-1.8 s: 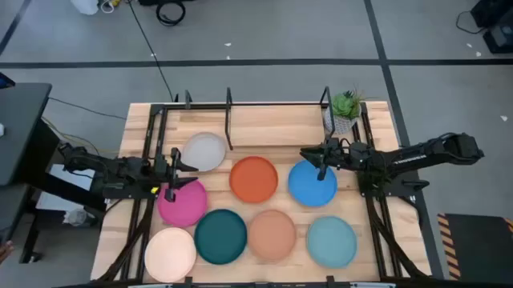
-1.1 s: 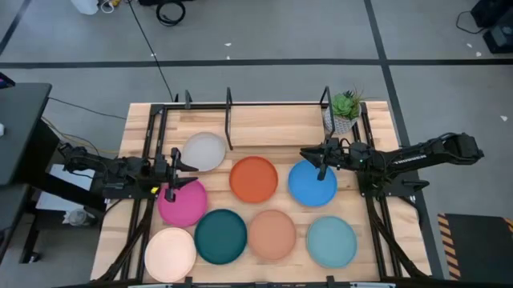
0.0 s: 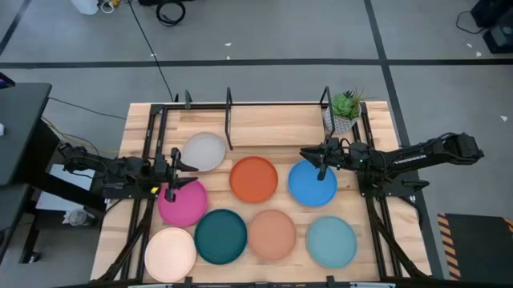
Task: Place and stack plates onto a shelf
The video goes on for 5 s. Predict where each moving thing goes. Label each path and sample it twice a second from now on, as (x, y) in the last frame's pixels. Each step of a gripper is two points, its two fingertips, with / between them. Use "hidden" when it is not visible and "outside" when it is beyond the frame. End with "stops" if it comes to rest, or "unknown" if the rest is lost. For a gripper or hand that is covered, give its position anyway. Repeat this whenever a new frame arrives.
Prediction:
blue plate: (313, 183) (313, 183) (313, 183) (313, 183) (313, 183) (307, 185) (299, 175) (297, 146) (303, 128) stops
orange plate: (253, 179) (253, 179) (253, 179) (253, 179) (253, 179) (253, 179) (249, 180) (243, 180) stops
robot's right gripper: (299, 152)/(300, 149) (300, 149)/(301, 146) (296, 162)/(297, 159) (298, 189)/(298, 185) (306, 207)/(307, 196) (311, 206)/(311, 203) (298, 199)/(298, 198) (298, 162)/(298, 161) (298, 145)/(298, 145) (299, 147)/(300, 143) (289, 160)/(289, 152)

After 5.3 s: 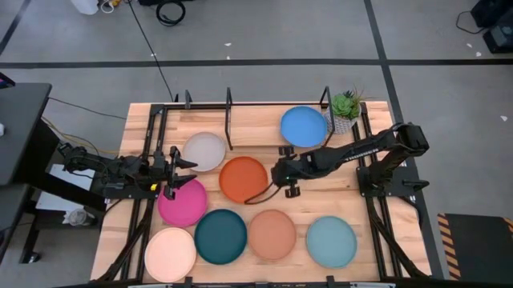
orange plate: (243, 180) (243, 180) (243, 180) (243, 180) (243, 180) (243, 180) (241, 176) (239, 173) (245, 177) (251, 182) (253, 182)
robot's left gripper: (198, 166)/(197, 175) (198, 164)/(197, 174) (202, 167)/(201, 177) (215, 178)/(214, 187) (227, 190)/(224, 199) (225, 189)/(222, 195) (224, 188)/(221, 192) (223, 190)/(223, 190) (228, 196)/(228, 196) stops
robot's right gripper: (277, 176)/(276, 168) (263, 189)/(261, 182) (260, 188)/(259, 180) (265, 191)/(265, 183) (271, 196)/(272, 188) (276, 198)/(277, 190) (276, 198)/(277, 190) (276, 198)/(277, 190) (274, 195)/(274, 188) stops

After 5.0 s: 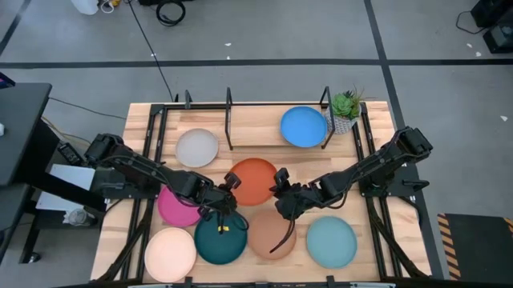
orange plate: (253, 182) (254, 178) (258, 176) (272, 159) (292, 136) (304, 127) stops
robot's left gripper: (232, 197)/(232, 198) (237, 188)/(234, 193) (237, 175)/(234, 185) (225, 172)/(226, 182) (222, 170)/(224, 180) (222, 169)/(224, 180) (222, 167)/(224, 178) (222, 167)/(224, 178) (222, 173)/(223, 184) (214, 189)/(215, 198) (204, 159)/(208, 165)
robot's right gripper: (272, 192)/(270, 189) (271, 193)/(270, 191) (275, 192)/(274, 189) (283, 176)/(282, 174) (295, 154)/(295, 152) (303, 146)/(303, 143) (302, 147)/(302, 145) (297, 149)/(297, 144) (294, 159)/(295, 152) (284, 179)/(284, 171) (280, 180)/(281, 172)

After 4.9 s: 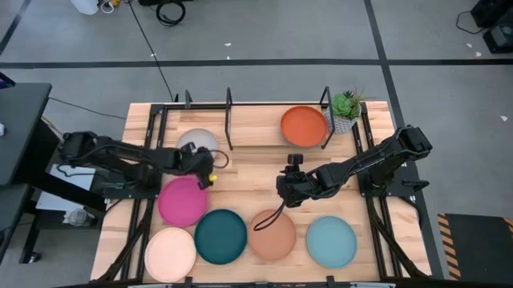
light grey plate: (196, 148) (196, 146) (197, 146) (218, 175) (244, 185) (246, 184) (248, 183) (251, 181) (254, 175) (257, 168) (258, 150)
robot's left gripper: (206, 161)/(209, 168) (202, 159)/(205, 164) (205, 164)/(205, 164) (213, 194)/(213, 194) (227, 203)/(227, 204) (233, 204)/(233, 204) (231, 202)/(231, 202) (233, 202)/(233, 202) (239, 194)/(239, 195) (240, 175)/(237, 184) (229, 170)/(229, 180)
robot's right gripper: (281, 180)/(281, 172) (281, 181)/(282, 174) (282, 181)/(282, 174) (280, 183)/(280, 175) (268, 190)/(266, 183) (266, 192)/(264, 185) (269, 190)/(267, 183) (270, 194)/(267, 188) (272, 191)/(270, 187) (271, 187)/(271, 186) (267, 171)/(267, 170)

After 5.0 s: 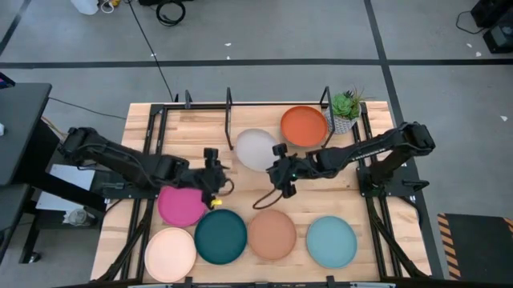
light grey plate: (258, 150) (255, 132) (251, 132) (252, 128) stops
robot's left gripper: (229, 170)/(229, 180) (225, 178)/(225, 187) (219, 176)/(219, 184) (219, 176)/(219, 184) (219, 177)/(219, 185) (219, 180)/(220, 188) (220, 170)/(222, 178) (219, 171)/(220, 179) (218, 175)/(219, 183) stops
robot's right gripper: (267, 171)/(267, 170) (262, 154)/(262, 153) (259, 150)/(259, 148) (258, 145)/(258, 144) (261, 148)/(260, 143) (262, 170)/(261, 164) (257, 159)/(257, 154) (257, 152)/(257, 147) (269, 162)/(269, 157) (290, 165)/(291, 160) (297, 159)/(298, 154)

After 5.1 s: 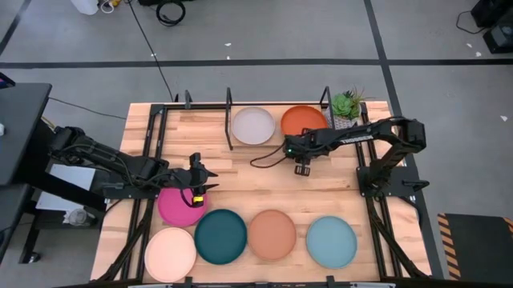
magenta plate: (182, 202) (182, 202) (182, 202) (182, 202) (182, 202) (182, 202) (182, 202) (183, 188) (194, 180) (220, 185) (233, 183)
robot's left gripper: (218, 177)/(219, 184) (218, 177)/(219, 184) (218, 179)/(219, 186) (218, 199)/(218, 207) (211, 195)/(216, 200) (203, 195)/(208, 199) (204, 196)/(210, 200) (206, 193)/(208, 195) (206, 196)/(206, 196) (223, 208)/(223, 208) (231, 206)/(231, 206)
robot's right gripper: (299, 157)/(300, 152) (304, 154)/(305, 149) (297, 180)/(298, 175) (294, 173)/(296, 167) (285, 164)/(287, 159) (284, 158)/(286, 153) (278, 155)/(280, 149) (275, 155)/(277, 150) (275, 156)/(277, 151) (272, 168)/(272, 163) (271, 177)/(270, 171)

